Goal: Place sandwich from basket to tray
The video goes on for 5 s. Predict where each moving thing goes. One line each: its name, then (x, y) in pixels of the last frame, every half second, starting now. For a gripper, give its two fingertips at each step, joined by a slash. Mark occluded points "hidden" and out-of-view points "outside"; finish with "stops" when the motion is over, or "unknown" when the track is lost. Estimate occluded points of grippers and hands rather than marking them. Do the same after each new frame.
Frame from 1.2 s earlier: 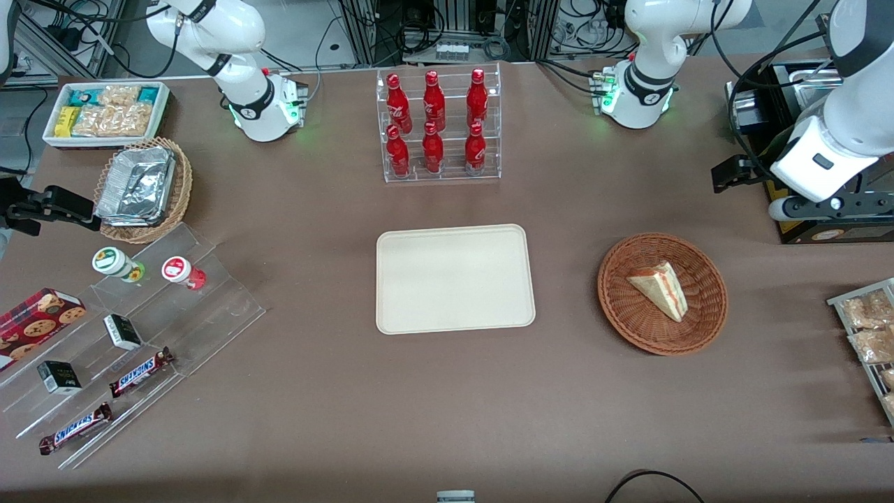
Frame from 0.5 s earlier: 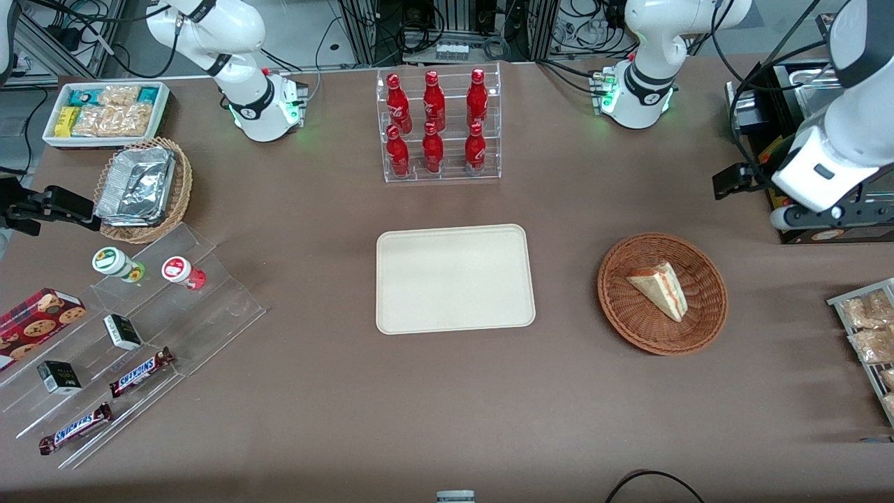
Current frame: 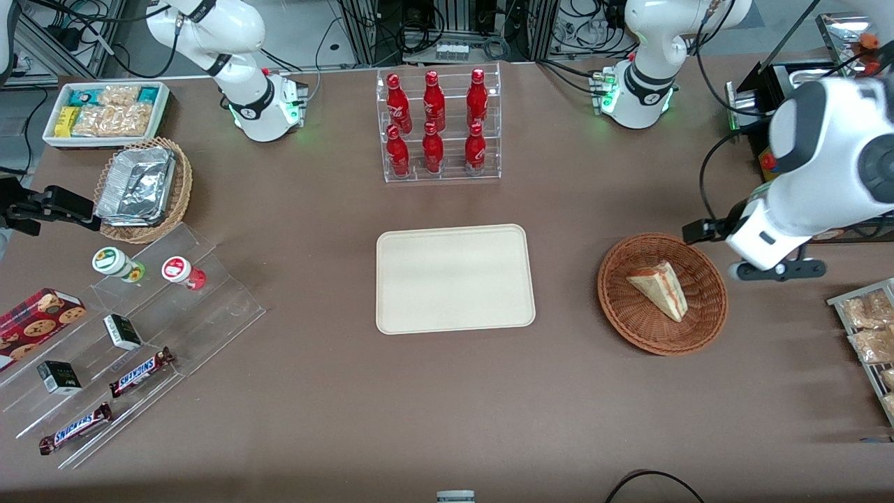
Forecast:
triangular sandwich: (661, 289) (661, 289) (661, 289) (661, 289) (661, 289) (661, 289) (647, 287) (595, 281) (522, 274) (471, 272) (461, 275)
gripper: (689, 240)/(738, 237) (670, 262)/(713, 258) (666, 280)/(699, 260) (657, 287)/(685, 261) (649, 286)/(675, 262) (653, 280)/(664, 269) (655, 270)/(660, 266) (592, 259)/(599, 257) (512, 249)/(518, 248) (465, 247)/(471, 247) (455, 255)/(462, 254)

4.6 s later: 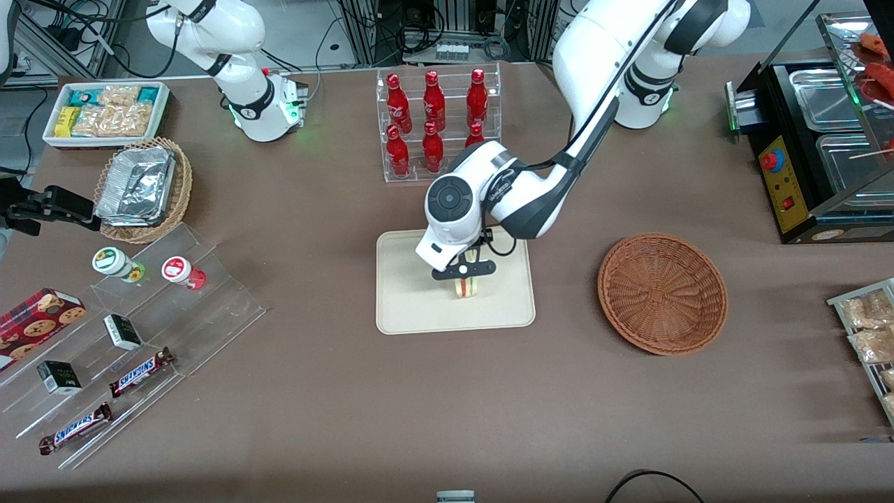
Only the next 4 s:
gripper: (461, 249)/(467, 248) (455, 255)/(461, 254) (456, 259)/(462, 258) (451, 262)/(467, 258) (435, 256)/(474, 247) (465, 253)/(508, 251) (554, 259)/(603, 257) (644, 265)/(695, 266) (696, 238)/(749, 238)

